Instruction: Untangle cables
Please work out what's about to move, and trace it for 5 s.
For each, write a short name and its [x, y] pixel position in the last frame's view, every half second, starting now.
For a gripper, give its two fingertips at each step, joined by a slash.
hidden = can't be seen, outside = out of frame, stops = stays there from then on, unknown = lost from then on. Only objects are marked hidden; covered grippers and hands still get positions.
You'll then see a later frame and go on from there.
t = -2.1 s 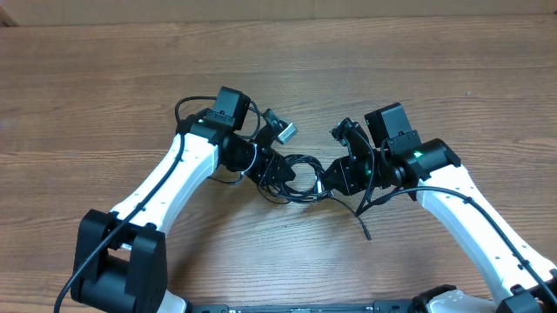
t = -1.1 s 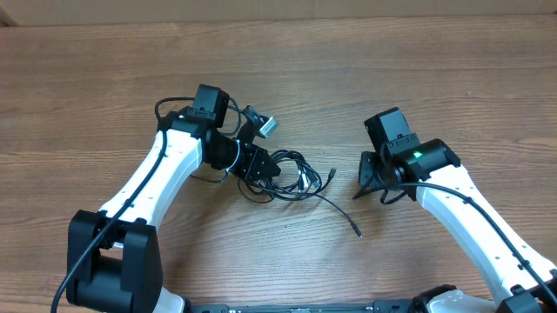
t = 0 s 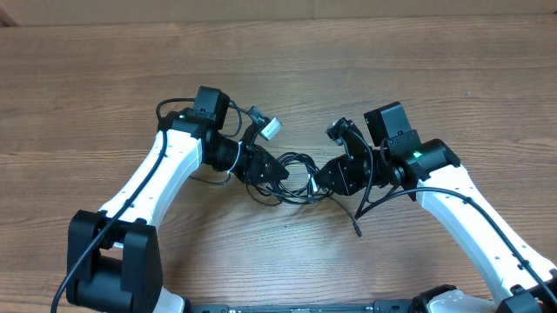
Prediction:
tangled black cables: [292, 183] [291, 183] [290, 182] [288, 181] [285, 182] [286, 181] [289, 182] [291, 183] [289, 169] [287, 152] [288, 149]
robot's left gripper: [286, 175]/[287, 175] [286, 177]/[286, 177] [288, 175]/[288, 175] [277, 164]/[277, 164] [275, 166]/[275, 166] [278, 166]/[278, 166] [280, 168]/[280, 168] [278, 168]/[278, 168] [284, 162]/[284, 162] [263, 110]/[263, 110] [275, 128]/[275, 128]
robot's right gripper: [320, 179]/[328, 174] [325, 177]/[325, 177] [320, 182]/[321, 182] [363, 185]/[363, 185] [343, 166]/[358, 165] [311, 181]/[320, 175] [325, 182]/[325, 182] [355, 178]/[366, 177] [313, 183]/[318, 179] [329, 202]/[331, 201] [323, 174]/[340, 170]

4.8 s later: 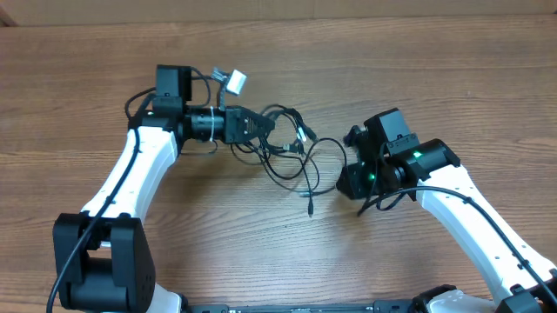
tangled black cables: [289, 150] [288, 148] [282, 150] [275, 154] [267, 172] [272, 193] [276, 211] [281, 214] [283, 215] [280, 214] [276, 213]
robot's left gripper: [273, 125]/[273, 125] [278, 122]/[278, 122] [285, 126]/[286, 126] [277, 120]/[277, 120] [261, 154]/[261, 154] [265, 176]/[265, 176] [264, 183]/[264, 183] [255, 158]/[270, 174] [252, 163]/[268, 176] [261, 178]/[269, 188] [250, 173]/[252, 175]
robot's right gripper: [341, 184]/[353, 181] [313, 176]/[327, 172] [317, 172]/[324, 170] [314, 182]/[314, 182] [301, 175]/[315, 170] [284, 180]/[292, 170] [283, 183]/[284, 179] stops

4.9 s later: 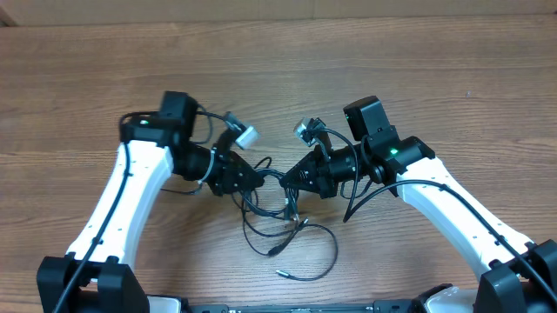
robot's left gripper: [259, 180]/[259, 180] [244, 164]/[247, 167] [237, 163]/[247, 172] [250, 164]/[259, 173] [255, 168]/[262, 174] [269, 172]/[274, 178] [275, 179]/[276, 180] [255, 174]/[255, 174] [233, 160]/[236, 162] [248, 160]/[258, 170] [257, 168]/[267, 179]
robot's right gripper: [285, 182]/[285, 182] [285, 183]/[285, 183] [285, 183]/[285, 183] [285, 183]/[285, 183] [286, 183]/[286, 183] [286, 183]/[286, 183] [287, 181]/[287, 181] [296, 188]/[296, 188] [317, 182]/[317, 182] [292, 178]/[292, 178] [281, 179]/[281, 179]

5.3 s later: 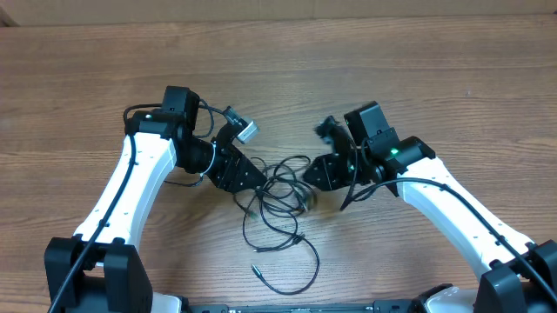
tangled black cables: [280, 210] [286, 207] [286, 207] [286, 207] [286, 207] [286, 206] [284, 206] [281, 205] [280, 200] [278, 191] [275, 183]
robot's left gripper: [252, 169]/[264, 180] [256, 164]/[272, 176] [268, 174]/[281, 183] [270, 179]/[279, 184] [272, 180]/[278, 183] [271, 170]/[281, 174] [280, 182]/[288, 186] [277, 182]/[277, 182] [282, 165]/[282, 165] [268, 151]/[268, 151] [230, 129]/[230, 129]
robot's right gripper: [309, 178]/[318, 176] [318, 176]/[343, 173] [318, 176]/[343, 174] [318, 176]/[343, 174] [318, 176]/[343, 174] [318, 176]/[343, 174] [318, 176]/[343, 174] [316, 180]/[341, 176] [302, 175]/[323, 165] [314, 177]/[314, 177] [351, 173]/[351, 173]

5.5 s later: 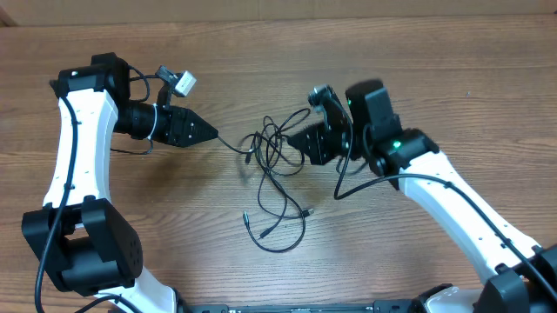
tangled black cables: [272, 174] [262, 167] [252, 159] [241, 152] [242, 167] [242, 170] [242, 170] [242, 170] [243, 165] [245, 159] [236, 118]
robot's left gripper: [210, 133]/[216, 134] [206, 136]/[207, 136] [145, 109]/[145, 109] [70, 90]/[70, 90] [150, 81]/[165, 80] [206, 126]/[222, 126] [204, 163]/[225, 163] [220, 225]/[253, 196] [221, 222]/[241, 186] [231, 193]/[231, 193] [227, 67]/[228, 67]
robot's right gripper: [292, 138]/[292, 138] [304, 67]/[304, 67] [379, 64]/[379, 64] [491, 77]/[491, 77] [447, 102]/[460, 107] [439, 110]/[460, 118] [425, 119]/[470, 138] [424, 121]/[470, 140] [424, 122]/[470, 141] [424, 122]/[470, 141] [389, 118]/[430, 125]

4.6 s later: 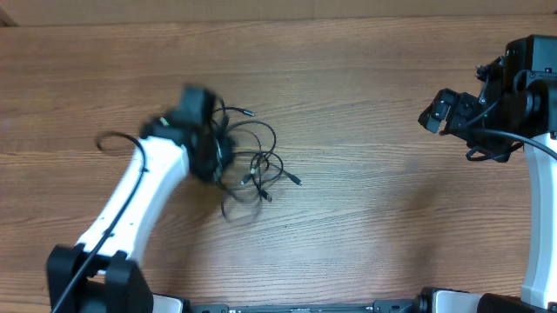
tangled black cables: [245, 158] [236, 117] [258, 116] [272, 112] [267, 100] [266, 95] [273, 103] [282, 109] [285, 124] [279, 143] [289, 142]
robot's left gripper: [229, 161]/[229, 161] [232, 64]/[233, 64] [266, 52]/[266, 52] [270, 35]/[270, 35] [262, 14]/[262, 14] [92, 1]/[92, 1] [57, 23]/[57, 23] [17, 42]/[17, 42] [81, 53]/[81, 53] [185, 73]/[185, 73] [197, 55]/[198, 55]
robot's right gripper: [423, 121]/[468, 140] [372, 120]/[412, 121] [299, 143]/[330, 125] [273, 106]/[308, 97] [270, 103]/[304, 112] [348, 115]/[382, 131] [404, 114]/[438, 132] [431, 116]/[464, 138] [403, 108]/[433, 126] [349, 121]/[379, 126] [330, 126]/[359, 129]

